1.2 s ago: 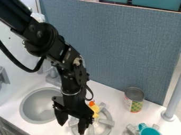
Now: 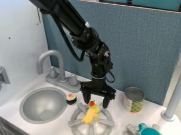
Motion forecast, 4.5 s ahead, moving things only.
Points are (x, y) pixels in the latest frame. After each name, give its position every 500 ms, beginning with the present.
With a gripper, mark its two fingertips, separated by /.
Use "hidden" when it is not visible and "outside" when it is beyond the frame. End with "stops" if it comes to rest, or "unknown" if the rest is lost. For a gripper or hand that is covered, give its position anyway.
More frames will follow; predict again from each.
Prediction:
yellow plush duck: (91, 113) (91, 114) (91, 116) (84, 118) (71, 121) (57, 127) (49, 125) (52, 125) (55, 126) (58, 126)
black robot gripper: (87, 103)/(105, 108) (87, 109)/(104, 114) (87, 114)/(101, 120) (82, 116)/(93, 121) (70, 118)/(81, 123) (56, 124)/(67, 129) (48, 120)/(59, 123) (52, 117)/(65, 120) (55, 113)/(71, 117) (57, 111)/(76, 115)

